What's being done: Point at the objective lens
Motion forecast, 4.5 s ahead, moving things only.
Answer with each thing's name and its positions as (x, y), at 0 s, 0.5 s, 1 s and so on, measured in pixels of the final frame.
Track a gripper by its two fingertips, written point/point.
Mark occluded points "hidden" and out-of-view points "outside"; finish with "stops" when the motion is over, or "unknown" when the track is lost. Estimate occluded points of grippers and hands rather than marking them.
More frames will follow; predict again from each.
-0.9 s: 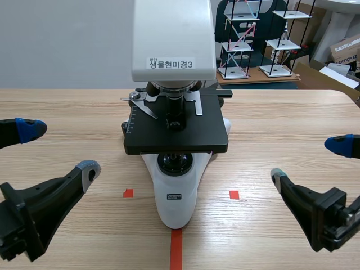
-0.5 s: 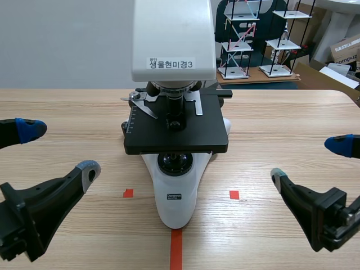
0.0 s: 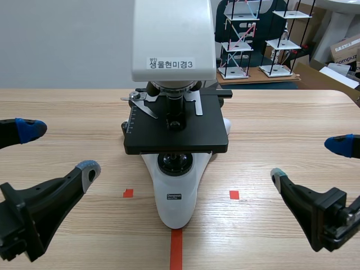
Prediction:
robot's left gripper: (43, 135)/(88, 170) (43, 136)/(87, 170) (68, 141)/(68, 141) (124, 135)/(124, 135) (148, 125)/(148, 125) stops

